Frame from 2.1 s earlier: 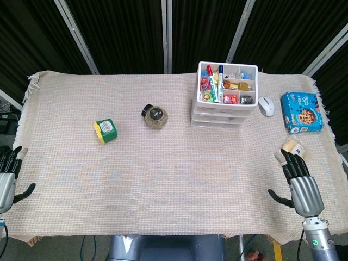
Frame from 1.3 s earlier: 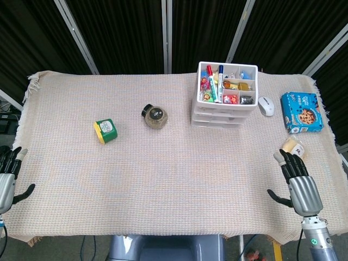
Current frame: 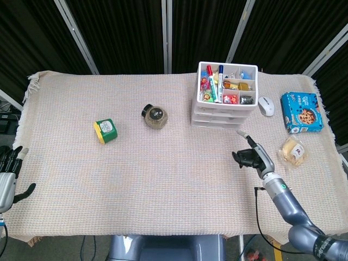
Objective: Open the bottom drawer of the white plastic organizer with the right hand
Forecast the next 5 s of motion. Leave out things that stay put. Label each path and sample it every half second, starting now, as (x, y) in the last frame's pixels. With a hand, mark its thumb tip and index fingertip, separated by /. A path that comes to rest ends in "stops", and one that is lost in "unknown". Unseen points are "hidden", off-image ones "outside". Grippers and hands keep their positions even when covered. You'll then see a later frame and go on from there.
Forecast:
white plastic organizer: (224, 95) (224, 95) (224, 95) (224, 95) (223, 95) (222, 94) (218, 99) (216, 101) stops
clear plastic drawer: (216, 117) (216, 117) (216, 117) (216, 117) (216, 117) (214, 116) (211, 120) (209, 125) (209, 128) stops
right robot hand: (233, 153)/(238, 132) (224, 145)/(229, 128) (214, 140)/(222, 126) (211, 135)/(222, 124) (209, 132)/(219, 122) (205, 129)/(215, 120) (202, 135)/(211, 126) (201, 144)/(210, 133) (205, 152)/(215, 136) (212, 158)/(221, 134) (221, 159)/(224, 136)

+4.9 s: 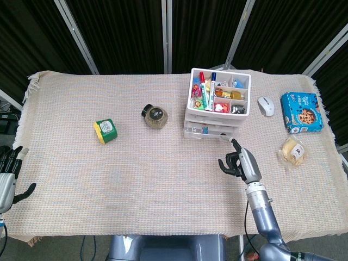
clear plastic drawer: (210, 129) (210, 129) (210, 129) (210, 130) (210, 134) (209, 140) stops
small white cylinder: hidden hidden hidden hidden (216, 132) (216, 141) stops
right robot hand: (220, 160)/(222, 136) (228, 155)/(234, 135) (229, 152)/(237, 133) (231, 151)/(237, 134) (231, 154)/(233, 142) (231, 164)/(230, 153) (229, 169)/(229, 153) (224, 163)/(232, 140) (220, 157)/(223, 136) (219, 151)/(218, 133) (218, 150)/(217, 134)

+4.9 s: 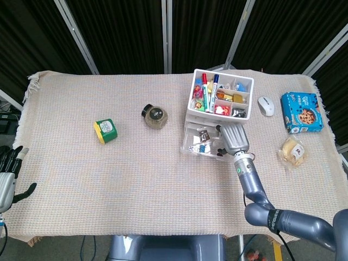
small white cylinder: (215, 143) (215, 143) (215, 143) (215, 143) (216, 143) (217, 142) (237, 144) (256, 158) (257, 174) (254, 178) (252, 177)
right robot hand: (219, 150)/(217, 134) (216, 151)/(215, 135) (214, 149)/(214, 137) (215, 147)/(215, 138) (217, 146)/(216, 139) (219, 145)/(219, 138) (238, 148)/(239, 140) (257, 162)/(257, 155) (258, 177)/(258, 171) (258, 180)/(258, 170) (267, 178)/(269, 149)

